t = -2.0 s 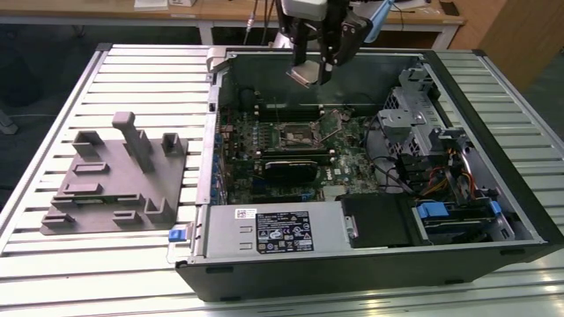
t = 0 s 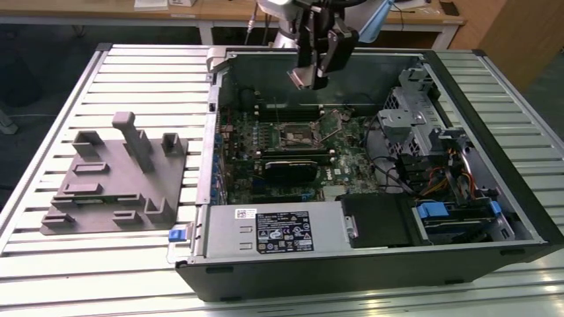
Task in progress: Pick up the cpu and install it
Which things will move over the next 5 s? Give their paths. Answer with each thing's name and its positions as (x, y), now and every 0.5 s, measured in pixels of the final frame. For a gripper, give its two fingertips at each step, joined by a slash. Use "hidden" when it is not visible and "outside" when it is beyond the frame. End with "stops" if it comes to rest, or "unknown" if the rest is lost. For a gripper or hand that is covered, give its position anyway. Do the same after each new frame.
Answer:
gripper: (316, 97)/(303, 78) (314, 98)/(305, 79) (313, 99)/(306, 80) (312, 100)/(307, 81) (310, 98)/(306, 79) (309, 95)/(305, 77) (307, 95)/(304, 77) (306, 96)/(302, 78) (304, 97)/(301, 80) (306, 100)/(303, 82) (306, 104)/(302, 87)

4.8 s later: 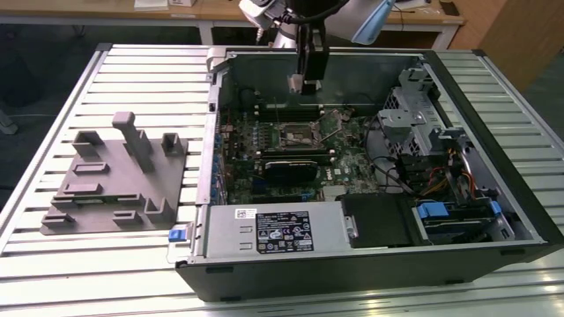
silver square CPU: (304, 84) (304, 89) (304, 92) (303, 95) (302, 97) (302, 99) (302, 101) (303, 103) (303, 106) stops
gripper: (306, 102)/(303, 85) (305, 106)/(302, 89) (305, 110)/(302, 93) (304, 112)/(301, 95) (304, 114)/(301, 97) (304, 115)/(301, 98) (304, 117)/(301, 101) (305, 119)/(302, 102) (304, 121)/(302, 104) stops

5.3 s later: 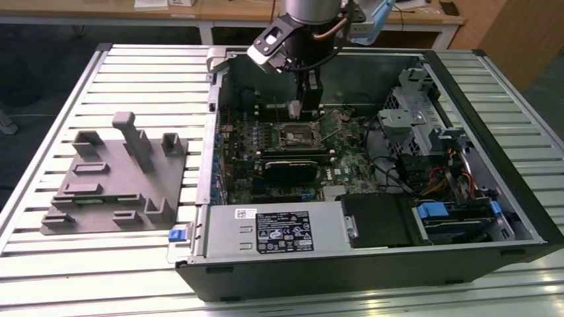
silver square CPU: (303, 109) (303, 110) (302, 112) (302, 113) (301, 115) (301, 117) (301, 118) (300, 120) (300, 122) stops
gripper: (304, 124)/(301, 108) (303, 125)/(301, 109) (303, 126)/(300, 110) (302, 128)/(300, 112) (302, 129)/(299, 113) (301, 131)/(299, 115) (301, 133)/(298, 117) (301, 134)/(298, 119) (301, 136)/(298, 120) stops

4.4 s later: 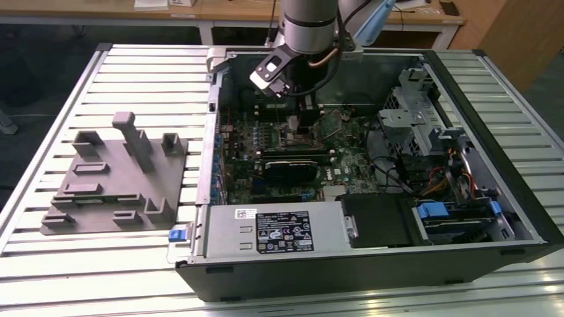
silver square CPU: (300, 123) (300, 125) (300, 127) (300, 129) (299, 131) stops
gripper: (301, 137)/(298, 122) (300, 139)/(298, 124) (300, 141)/(298, 125) (300, 142)/(297, 127) (299, 144)/(297, 129) stops

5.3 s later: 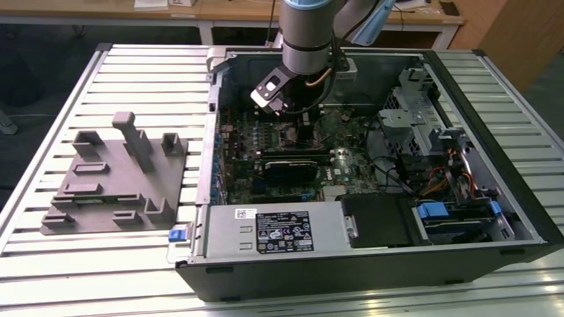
gripper: (299, 148)/(297, 133) (299, 148)/(297, 133) (299, 149)/(297, 132) (299, 148)/(297, 131) (299, 147)/(297, 129) (300, 145)/(297, 127) (299, 140)/(298, 130) (299, 137)/(298, 133) stops

